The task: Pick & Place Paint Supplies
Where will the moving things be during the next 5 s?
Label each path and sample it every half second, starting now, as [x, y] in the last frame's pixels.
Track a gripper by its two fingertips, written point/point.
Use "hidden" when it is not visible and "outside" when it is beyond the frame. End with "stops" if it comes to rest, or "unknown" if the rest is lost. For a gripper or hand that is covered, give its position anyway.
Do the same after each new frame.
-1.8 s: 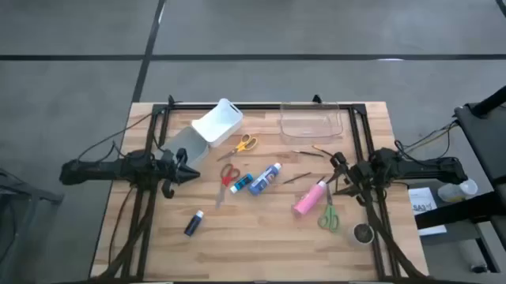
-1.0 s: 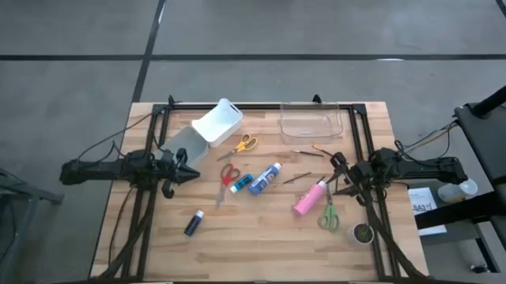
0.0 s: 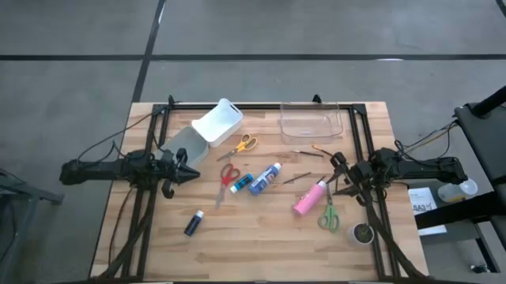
robot's left gripper: [200, 175]/[200, 177] [200, 175]/[200, 177] [200, 175]/[200, 177] [200, 175]/[200, 177] [200, 175]/[199, 177] [197, 172]/[196, 174] [198, 168]/[199, 170] [195, 179]/[196, 180] [190, 189]/[196, 196] [190, 197]/[198, 207] [190, 207]/[201, 216]

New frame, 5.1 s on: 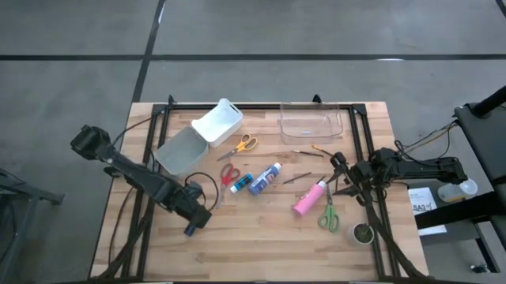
small navy paint bottle: [194, 223] [194, 223] [194, 223] [194, 223] [193, 223] [194, 224] [195, 219] [196, 200] [191, 174] [181, 158] [179, 156]
robot's left gripper: [190, 209]/[202, 217] [192, 214]/[203, 223] [192, 214]/[203, 223] [192, 215]/[203, 222] [193, 216]/[200, 220] [195, 216]/[201, 221] [195, 214]/[201, 218] [199, 191]/[205, 192] [190, 167]/[197, 166] [175, 154]/[183, 151] [174, 152]/[182, 150]

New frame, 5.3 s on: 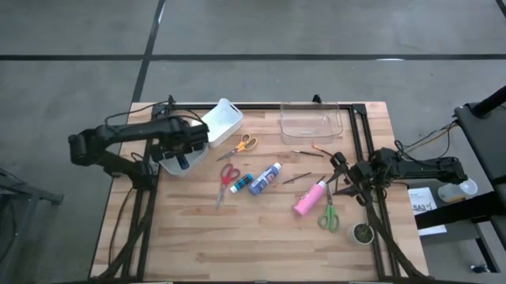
robot's left gripper: [174, 154]/[182, 152] [173, 153]/[181, 152] [170, 147]/[178, 146] [176, 149]/[184, 148] [178, 148]/[191, 146] [182, 140]/[197, 139] [217, 133]/[229, 139] [237, 155]/[245, 166] [239, 175]/[245, 186] [240, 178]/[246, 189] [240, 179]/[246, 190]

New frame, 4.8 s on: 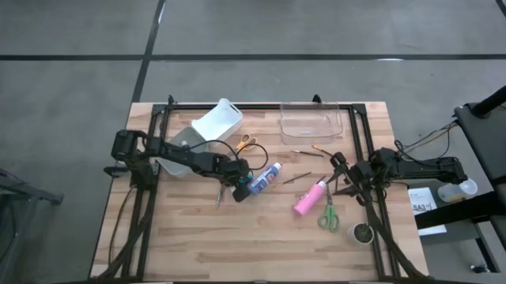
small turquoise paint bottle: [242, 183] [242, 183] [242, 182] [235, 173] [221, 152] hidden [181, 140] [184, 145] [188, 148] stops
robot's left gripper: [240, 179]/[246, 190] [240, 180]/[245, 188] [242, 182]/[244, 187] [240, 179]/[243, 184] [223, 151]/[228, 154] [198, 136]/[203, 136] [180, 140]/[186, 137] [183, 146]/[189, 143] [188, 148]/[193, 146] [188, 149]/[197, 145] [191, 144]/[202, 141]

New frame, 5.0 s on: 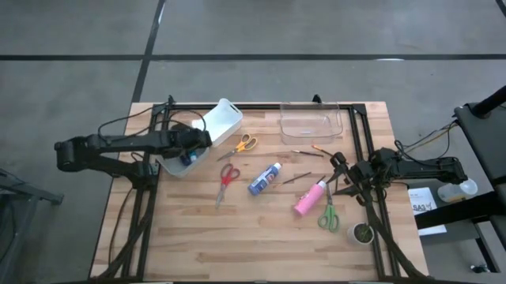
large blue paint bottle: [264, 180] [264, 180] [264, 180] [264, 180] [264, 180] [264, 180] [264, 180] [264, 179] [264, 179] [262, 176] [247, 159]
robot's left gripper: [192, 143]/[203, 140] [205, 129]/[215, 131] [224, 140]/[231, 145] [245, 156]/[253, 165] [261, 165]/[270, 174] [261, 168]/[271, 177] [261, 173]/[270, 182] [260, 177]/[269, 185] [262, 178]/[268, 184] [260, 176]/[266, 182] [243, 157]/[251, 163]

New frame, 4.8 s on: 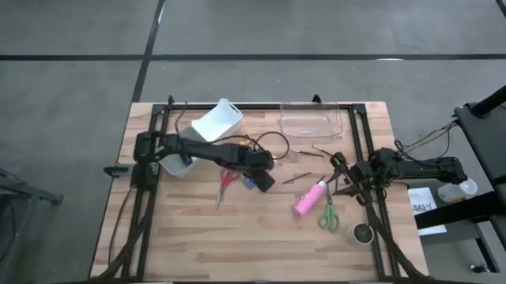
small navy paint bottle: [183, 154] [183, 154] [183, 154] [183, 154] [183, 154] [183, 154] hidden [180, 156] [179, 156] [177, 157] [174, 157]
large blue paint bottle: [260, 173] [232, 144] [197, 116] [190, 133] [184, 146] [184, 142] [182, 147] [186, 152] [187, 154] [188, 157] [189, 159]
robot's left gripper: [257, 170]/[263, 177] [223, 140]/[232, 145] [194, 118]/[205, 119] [179, 137]/[188, 133] [181, 147]/[191, 146] [179, 143]/[187, 148] [177, 147]/[184, 154] [180, 151]/[187, 158] [180, 150]/[191, 159] [185, 135]/[196, 144] [201, 120]/[213, 124]

